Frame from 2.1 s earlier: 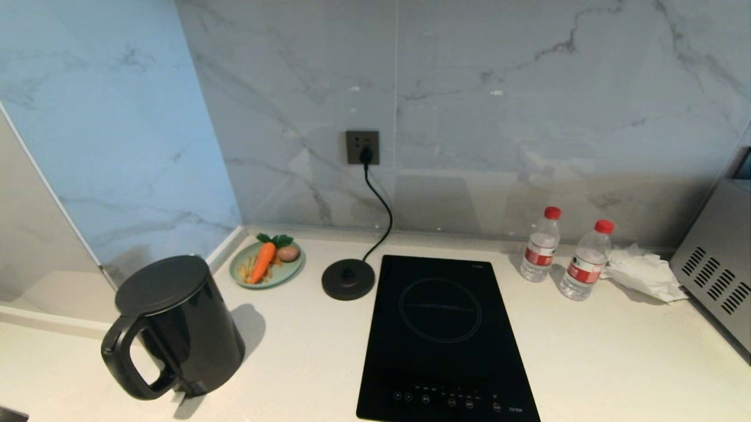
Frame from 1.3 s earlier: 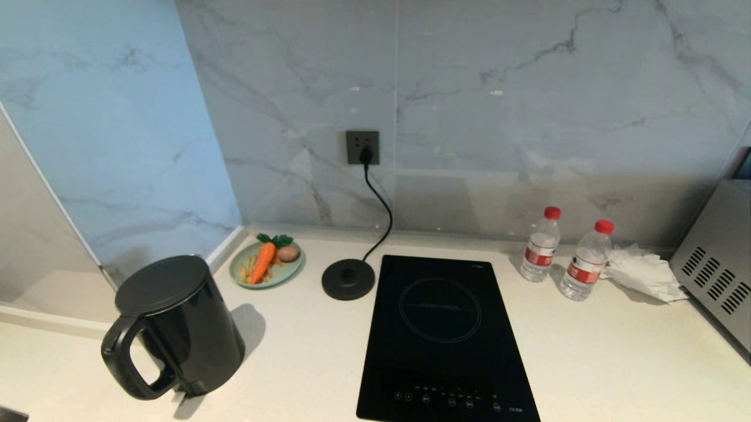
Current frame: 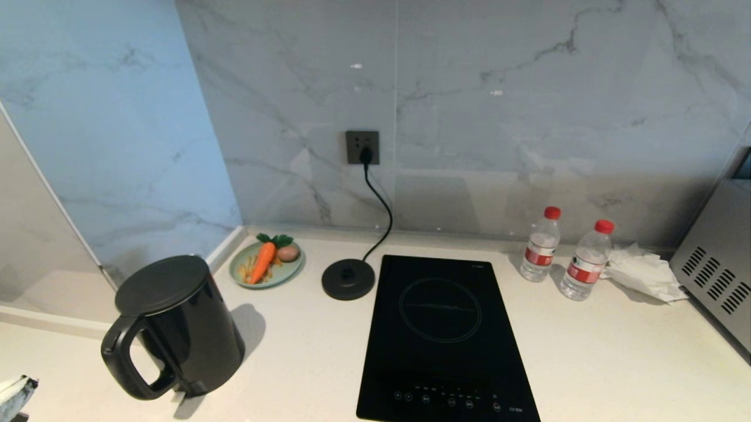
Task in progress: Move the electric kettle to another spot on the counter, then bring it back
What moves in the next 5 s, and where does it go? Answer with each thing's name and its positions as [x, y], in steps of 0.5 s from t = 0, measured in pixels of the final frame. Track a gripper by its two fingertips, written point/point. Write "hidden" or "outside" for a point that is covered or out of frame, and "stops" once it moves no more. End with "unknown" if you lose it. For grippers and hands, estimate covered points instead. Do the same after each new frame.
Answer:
robot's left gripper: [31, 373]/[34, 374] [56, 338]/[59, 338] [91, 306]/[94, 307] [132, 298]/[134, 299] [170, 286]/[172, 287] [158, 316]/[160, 316] [166, 348]/[168, 348] [193, 355]/[195, 354] [187, 374]/[190, 373] [180, 362]/[215, 351] [125, 376]/[192, 349]

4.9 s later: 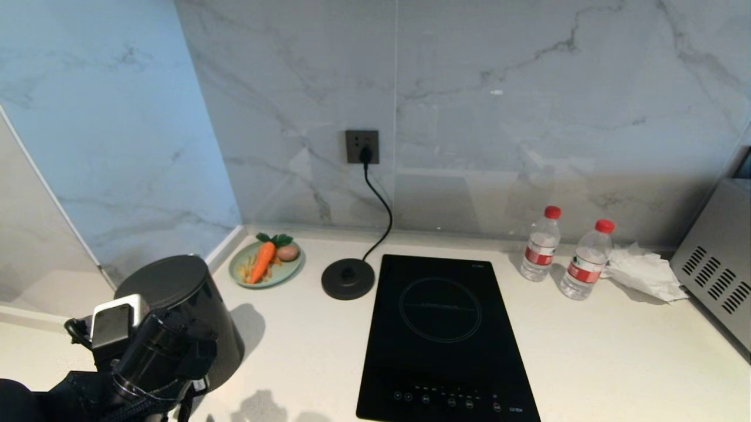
black electric kettle: [177, 327] [177, 327] [177, 327] [177, 327] [177, 327] [177, 327] [177, 327] [177, 326] [178, 320] [179, 316] [182, 311]
robot's left gripper: [140, 371]/[201, 348] [113, 376]/[188, 342] [92, 385]/[175, 347] [82, 387]/[167, 347] [74, 388]/[160, 347] [57, 393]/[146, 350] [55, 393]/[143, 350] [55, 388]/[140, 345] [54, 373]/[137, 333] [56, 372]/[137, 332] [60, 354]/[137, 317]

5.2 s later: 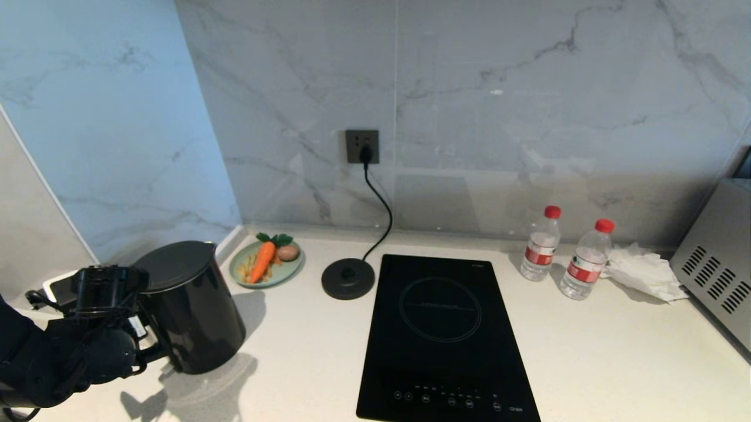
black electric kettle: [183, 308] [181, 307] [178, 303] [181, 300] [197, 293] [204, 287] [222, 285] [228, 292] [224, 305] stops
robot's left gripper: [60, 353]/[136, 316] [81, 334]/[126, 311] [98, 320]/[112, 313] [108, 318]/[121, 311] [123, 294]/[136, 287] [127, 285]/[140, 279] [149, 275]/[162, 269] [160, 284]/[173, 278] [156, 310]/[169, 304] [157, 314]/[170, 308] [152, 306]/[165, 301]

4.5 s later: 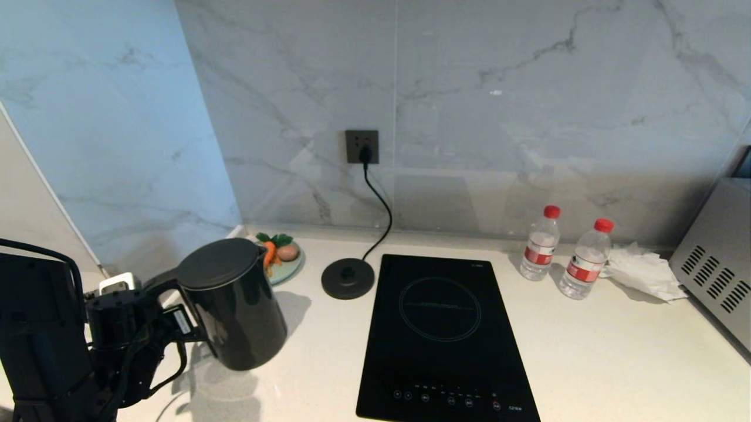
robot's left gripper: [157, 313]/[169, 308] [152, 306]/[165, 301] [138, 312]/[177, 296] [138, 300]/[188, 279] [127, 311]/[182, 287] [125, 304]/[180, 279] [122, 302]/[175, 277] [128, 301]/[182, 277] [137, 293]/[190, 270] [150, 288]/[180, 275] [157, 285]/[170, 280]

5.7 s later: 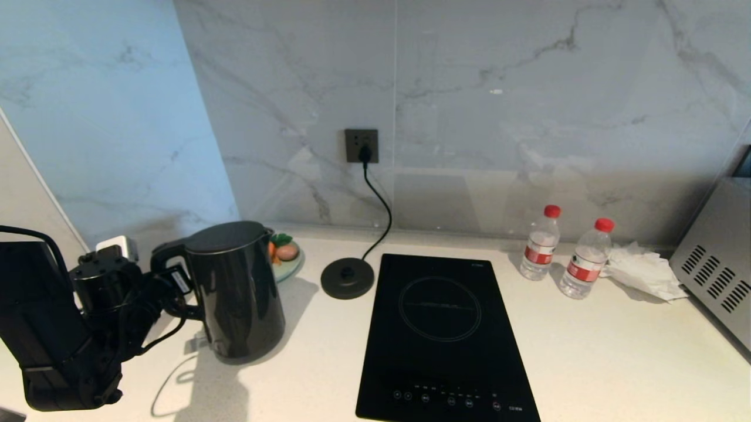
black electric kettle: [228, 290] [239, 279] [251, 268] [273, 248] [298, 244] [321, 240] [333, 243] [339, 246] [340, 247] [345, 243] [351, 239]
robot's left gripper: [162, 266]/[177, 260] [169, 257]/[184, 251] [185, 242]/[200, 236] [208, 223]/[223, 218] [236, 214]/[251, 209] [260, 211]/[274, 206] [277, 212]/[291, 208] [285, 215]/[298, 211] [285, 217]/[299, 213] [291, 212]/[304, 208] [297, 207]/[309, 203]

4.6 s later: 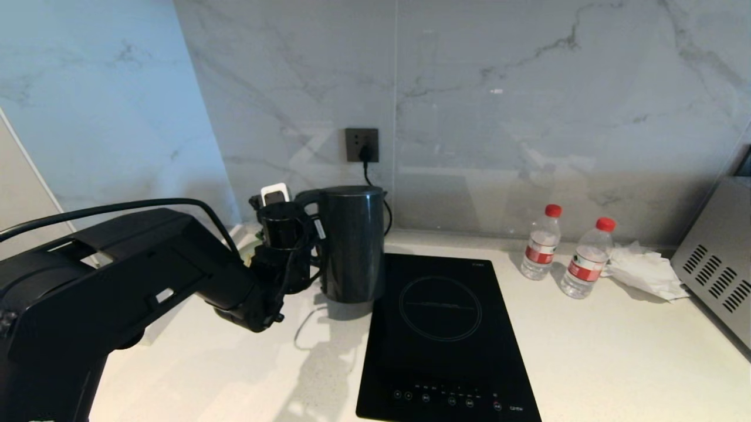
robot's left gripper: [292, 211]/[305, 207] [297, 206]/[310, 201] [301, 207]/[313, 203] [304, 206]/[316, 202] [308, 205]/[320, 201] [310, 204]/[322, 200] [304, 204]/[316, 200] [305, 208]/[317, 204] [294, 213]/[306, 209] [292, 217]/[303, 213] [303, 225]/[315, 222]

